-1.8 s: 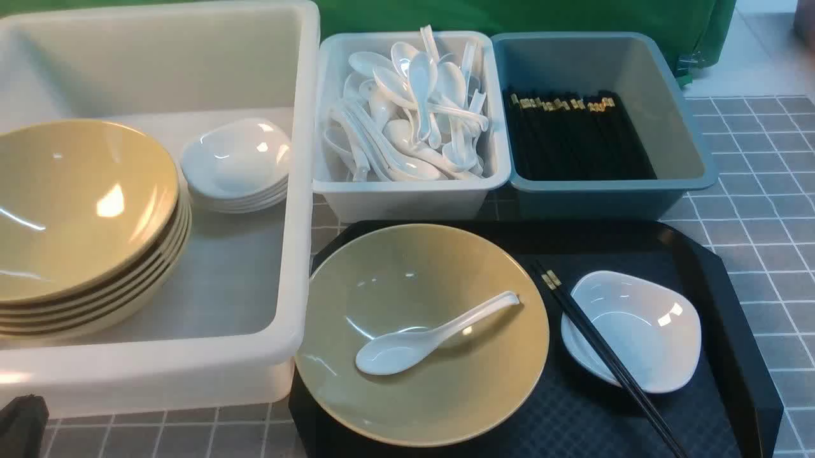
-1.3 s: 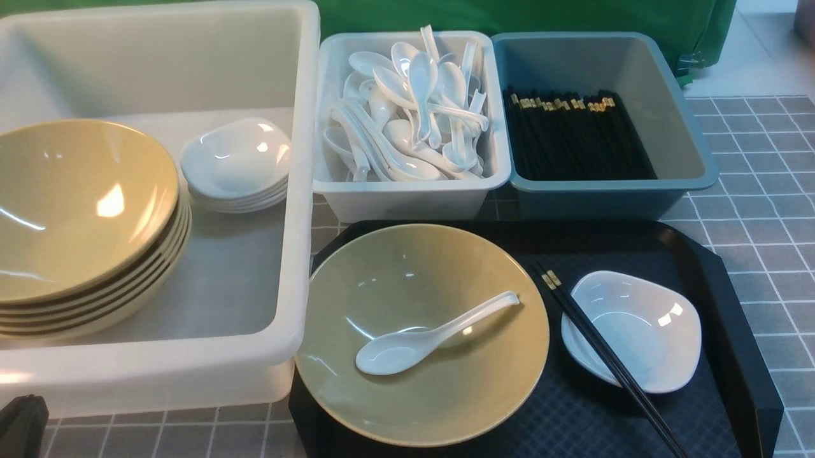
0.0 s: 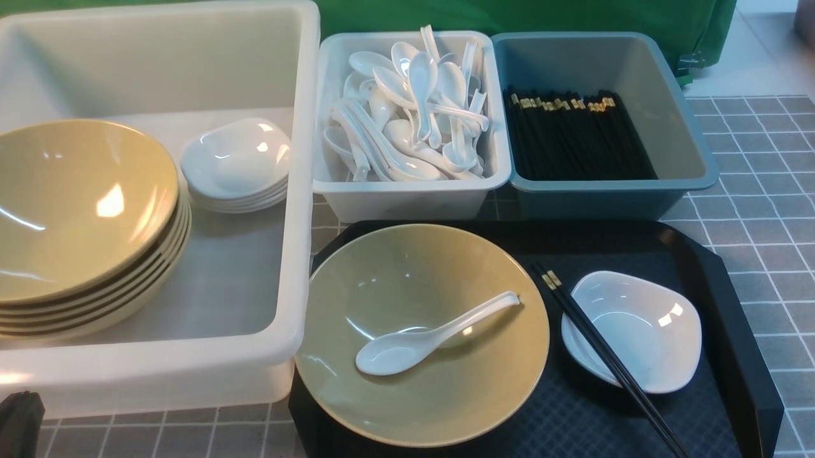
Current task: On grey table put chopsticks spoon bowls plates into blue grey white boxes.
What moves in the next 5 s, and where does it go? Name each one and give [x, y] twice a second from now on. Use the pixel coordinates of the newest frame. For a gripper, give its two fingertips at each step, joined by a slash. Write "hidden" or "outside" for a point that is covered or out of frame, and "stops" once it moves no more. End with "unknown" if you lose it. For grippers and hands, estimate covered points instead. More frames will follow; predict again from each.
black chopsticks with gold bands: [614, 364] [614, 364] [614, 364] [614, 364] [614, 364] [614, 364] [620, 366] [636, 367] [640, 272] [630, 82] [615, 95]
robot's left gripper: [26, 410]/[26, 410] [70, 375]/[70, 375] [25, 308]/[25, 308] outside [244, 308]/[244, 308] [323, 282]/[323, 282] [325, 274]/[325, 274] [324, 274]/[324, 274] [331, 265]/[331, 265] [454, 99]/[454, 99] [400, 10]/[400, 10]
robot's right gripper: outside outside outside [802, 300]/[805, 298] [658, 335]/[664, 329] [590, 332]/[625, 307] [583, 346]/[618, 322] [589, 349]/[607, 336] [613, 287]/[624, 279] [603, 21]/[617, 17] [601, 82]/[619, 82]

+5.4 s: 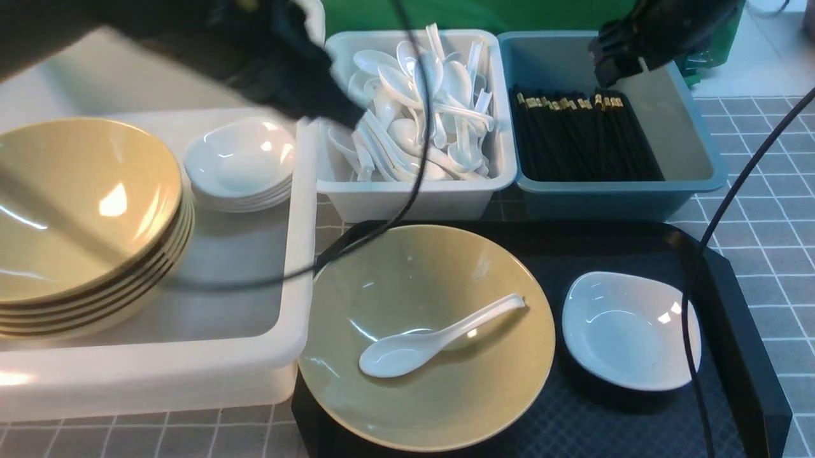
white soup spoon: [433, 337] [433, 337] [433, 337] [433, 337] [423, 87] [429, 82] [430, 96] [430, 97] [430, 97] [430, 97] hidden
large beige bowl: [423, 335] [423, 335] [423, 335] [423, 335] [423, 335] [423, 335] [423, 335] [423, 335] [431, 333] [470, 327] [341, 194]
robot's left gripper: [325, 100]/[325, 100] [212, 286]/[212, 286] [228, 308]/[228, 308] [251, 304]/[251, 304] [236, 149]/[236, 149] [284, 121]/[284, 121] [299, 125]/[306, 128] [383, 196]/[422, 232] [373, 227]/[408, 260] [401, 255]/[405, 259] [256, 90]/[258, 91]
robot's right gripper: [600, 80]/[643, 66] [457, 122]/[484, 90] [486, 349]/[480, 304] [487, 342]/[480, 321] [486, 124]/[490, 111] [418, 43]/[439, 30] [468, 35]/[514, 5] [621, 74]/[635, 63] [801, 159]/outside [787, 208]/[800, 197] [703, 219]/[706, 214]

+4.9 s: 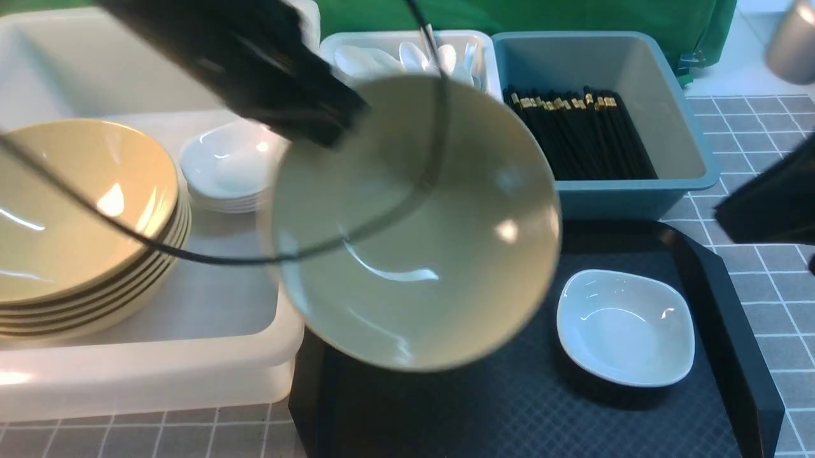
large beige bowl: [411, 223] [61, 79] [53, 183] [52, 192] [52, 200] stops
small white dish: [628, 329] [628, 329] [628, 329] [628, 329] [628, 329] [628, 329] [631, 332] [601, 263] [348, 77] [216, 54] [238, 135]
robot's left gripper: [332, 133]/[333, 134] outside outside outside [154, 135]/[213, 146] [506, 289]/[552, 320] [574, 285]/[614, 307] [589, 239]/[590, 240] outside [129, 2]/[130, 2] [205, 112]/[206, 112]
robot's right gripper: [729, 223]/[732, 218] [649, 223]/[651, 219] [644, 220]/[646, 214] [637, 224]/[639, 218] [648, 252]/[651, 246] outside outside outside [630, 212]/[633, 208] [529, 187]/[533, 183] [483, 144]/[487, 140]

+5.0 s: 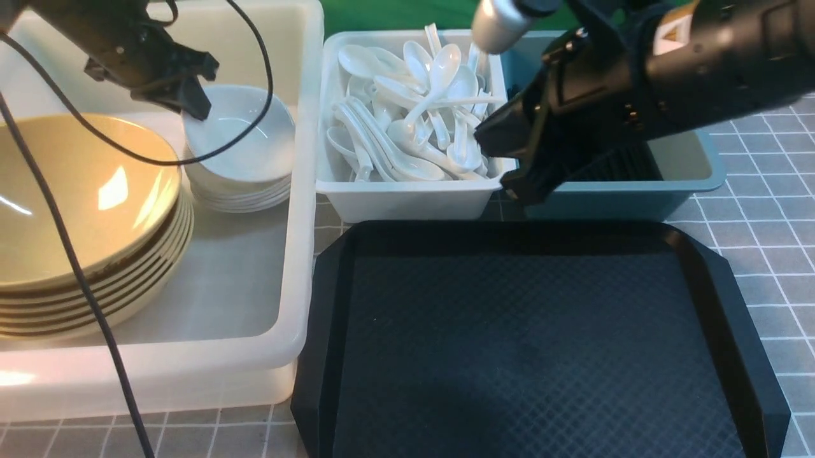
small white dish: [238, 134] [238, 148] [237, 155] stops
robot's left gripper: [205, 111]/[206, 111] [188, 114]/[215, 119] outside [37, 49]/[37, 49] outside outside outside stops
robot's right gripper: [485, 142]/[489, 137] [486, 172]/[490, 167] [517, 127]/[522, 120] [617, 129]/[624, 119] [736, 190]/[743, 180] [804, 272]/[812, 260] [802, 281]/[811, 267] outside outside outside outside

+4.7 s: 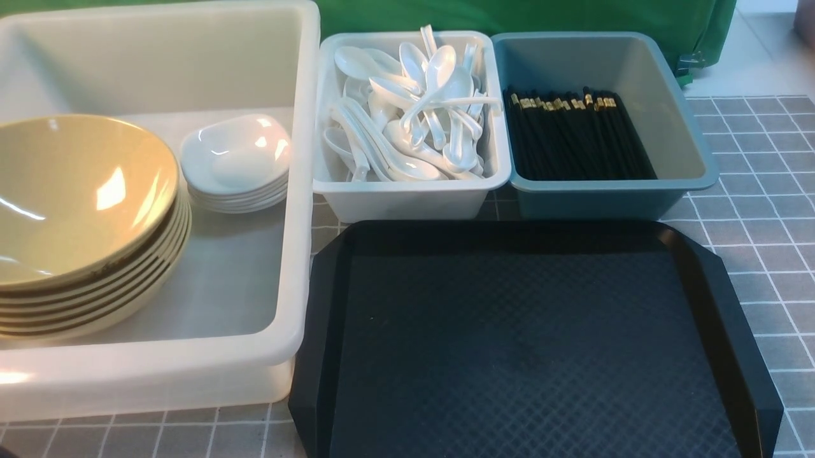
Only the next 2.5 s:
robot's left gripper: outside outside [2, 364]/[2, 364] [51, 412]/[51, 412] stops

